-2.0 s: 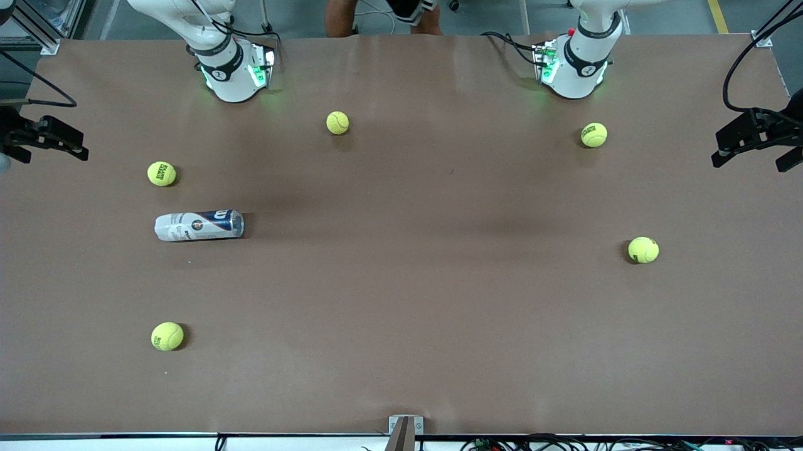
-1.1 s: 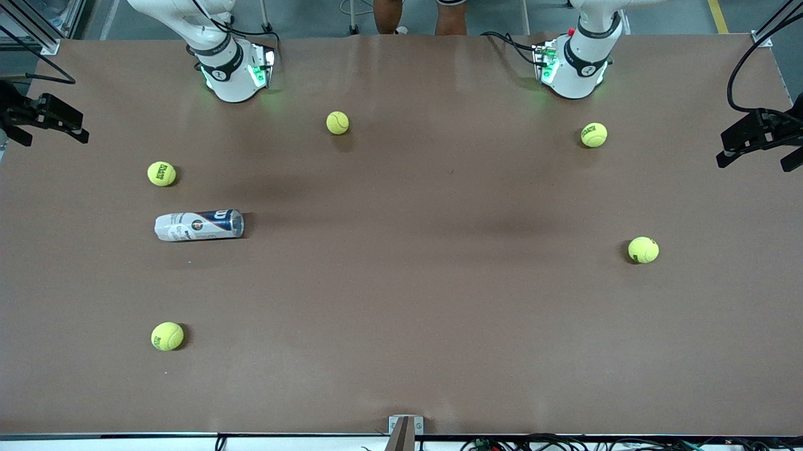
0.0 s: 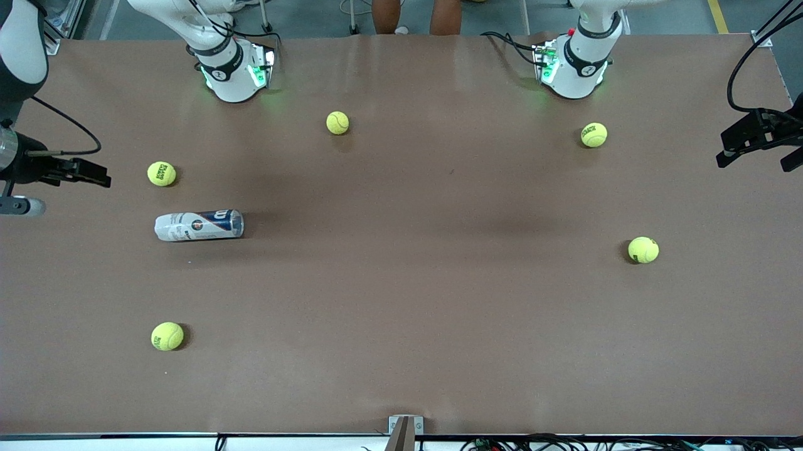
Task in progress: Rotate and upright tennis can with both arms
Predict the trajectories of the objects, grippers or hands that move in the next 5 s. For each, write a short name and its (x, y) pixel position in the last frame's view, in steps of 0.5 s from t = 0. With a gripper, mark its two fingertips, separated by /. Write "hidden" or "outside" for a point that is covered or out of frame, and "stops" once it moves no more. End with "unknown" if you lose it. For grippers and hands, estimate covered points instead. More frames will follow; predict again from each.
white and blue tennis ball can: (199, 225) (199, 225) (199, 225) (199, 225) (199, 225) (199, 225) (199, 227) (199, 229) (199, 230) (205, 228) (256, 231)
robot's right gripper: (61, 181)/(107, 182) (77, 171)/(105, 203) (134, 190)/(143, 226) (171, 206)/(171, 240) (184, 213)/(181, 245) (188, 210)/(185, 242) (191, 211)/(188, 242) (195, 215)/(192, 245) (200, 220)/(198, 241) (204, 220)/(204, 239) (245, 223)/(246, 242)

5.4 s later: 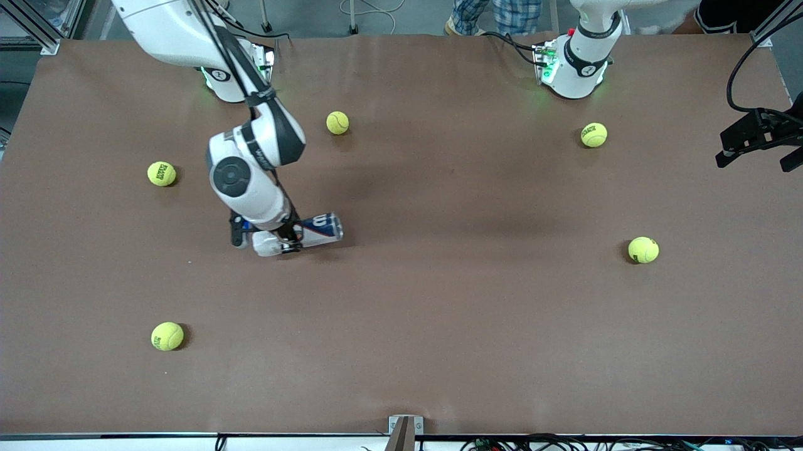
white and blue tennis ball can: (297, 234) (350, 236) (382, 235) (406, 232) (430, 229) stops
robot's right gripper: (297, 227)/(299, 246) (350, 230)/(353, 249) (386, 225)/(388, 244) (416, 227)/(417, 246) (430, 221)/(433, 239) (429, 217)/(433, 247) (434, 219)/(439, 249) (420, 217)/(430, 250) (344, 229)/(371, 259) (202, 242)/(244, 256) (94, 242)/(140, 243)

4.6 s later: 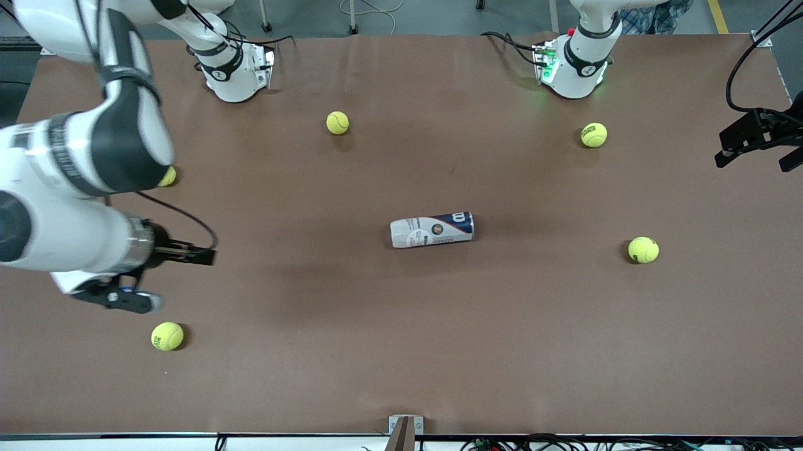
robot's left gripper: (720, 163)/(780, 167) (719, 163)/(779, 167) (684, 159)/(738, 165) (604, 179)/(644, 184) (520, 217)/(547, 215) (474, 243)/(494, 237) (455, 242)/(472, 236) (450, 237)/(468, 232) (450, 239)/(458, 236) (452, 251)/(453, 251) (460, 253)/(461, 252)
robot's right gripper: (165, 246)/(210, 256) (84, 236)/(131, 236) (55, 218)/(104, 219) (36, 217)/(87, 218) (42, 205)/(93, 206) (43, 181)/(94, 182) (36, 166)/(88, 166) (27, 148)/(80, 149) (24, 142)/(78, 143) (30, 135)/(82, 133) (30, 135)/(83, 131)

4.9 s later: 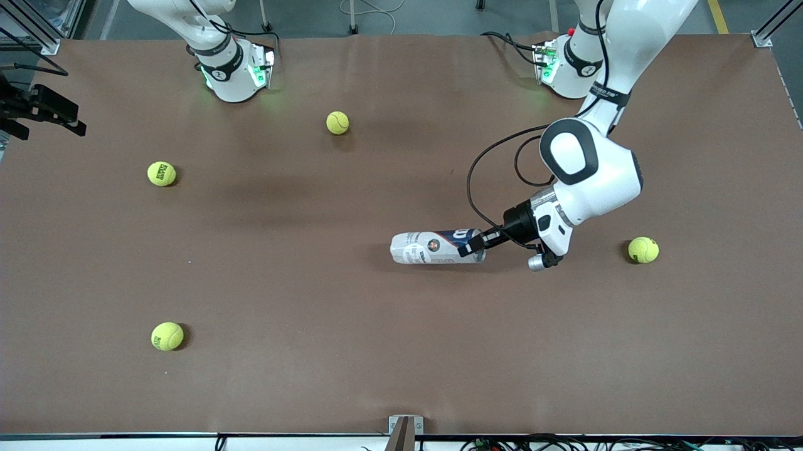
white and blue tennis ball can: (438, 247) (452, 226) (443, 208) (437, 201) (431, 193) (425, 186) stops
robot's left gripper: (459, 254)/(460, 254) (462, 235)/(463, 234) (441, 211)/(443, 210) (412, 196)/(414, 196) (407, 196)/(409, 196) (397, 199)/(416, 192) (388, 195)/(414, 185) (391, 184)/(418, 173) (407, 179)/(437, 166) (478, 214)/(518, 194) (561, 213)/(608, 198)

